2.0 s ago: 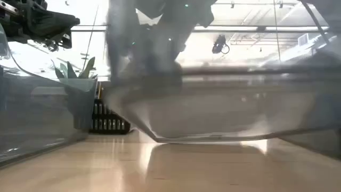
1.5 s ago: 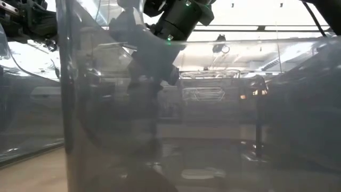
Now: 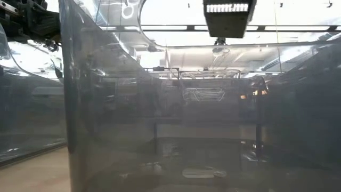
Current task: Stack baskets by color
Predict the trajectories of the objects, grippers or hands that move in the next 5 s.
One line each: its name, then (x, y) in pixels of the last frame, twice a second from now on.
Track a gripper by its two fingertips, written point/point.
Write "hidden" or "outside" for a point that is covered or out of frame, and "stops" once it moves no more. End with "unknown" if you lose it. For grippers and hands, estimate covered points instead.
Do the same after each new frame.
small black slotted basket: (229, 14) (267, 38) (274, 53) (275, 55) (290, 60) (290, 74) (289, 96) hidden hidden hidden hidden
right gripper: (249, 12)/(254, 12) (285, 30)/(291, 31) (291, 41)/(298, 43) (290, 43)/(298, 44) (302, 51)/(310, 51) (299, 65)/(308, 65) (300, 88)/(309, 88) (295, 103)/(315, 103) (285, 89)/(306, 89) (281, 87)/(303, 87) (280, 92)/(301, 92)

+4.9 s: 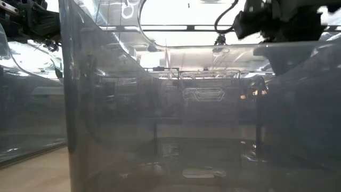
translucent gray plastic bin: (213, 109) (213, 109) (213, 109) (213, 109) (213, 109) (213, 109) (229, 101) (237, 98) stops
translucent gray plastic bin: (314, 104) (314, 104) (313, 87) (294, 41) (259, 12) (237, 19) (240, 37) (242, 51) (242, 61) (242, 65) (242, 66)
right gripper: (280, 90)/(303, 90) (282, 104)/(296, 104) (280, 85)/(287, 85) (273, 58)/(279, 58) outside (205, 16)/(212, 17) (204, 43)/(211, 44) (198, 63)/(206, 63) outside outside outside

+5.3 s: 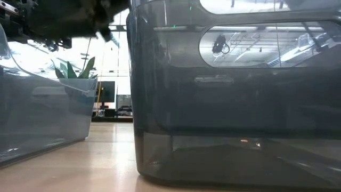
translucent gray plastic bin: (36, 107) (39, 105) (41, 103) (44, 93) (52, 52) (86, 24) (163, 16) (226, 12) (240, 20) (245, 32) (248, 38)
right gripper: (83, 29)/(108, 41) (74, 54)/(94, 62) (65, 79)/(79, 84) (62, 92)/(70, 94) (77, 57)/(86, 59) (104, 36)/(113, 37) (146, 35)/(155, 36) (181, 37)/(190, 37) (186, 48)/(195, 48) (189, 60)/(198, 60) (196, 65)/(205, 65)

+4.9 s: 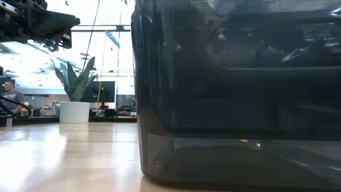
translucent gray plastic bin: (241, 97) (255, 97) (250, 97) (240, 97) stops
translucent gray plastic bin: (245, 66) (259, 66) (255, 66) (243, 67) stops
translucent gray plastic bin: (245, 37) (258, 40) (255, 40) (245, 47) (244, 56) stops
right gripper: (191, 65)/(200, 65) (216, 67)/(225, 67) (208, 64)/(218, 64) (208, 52)/(233, 51) (227, 38)/(256, 33) (261, 53)/(288, 45) outside outside outside outside outside

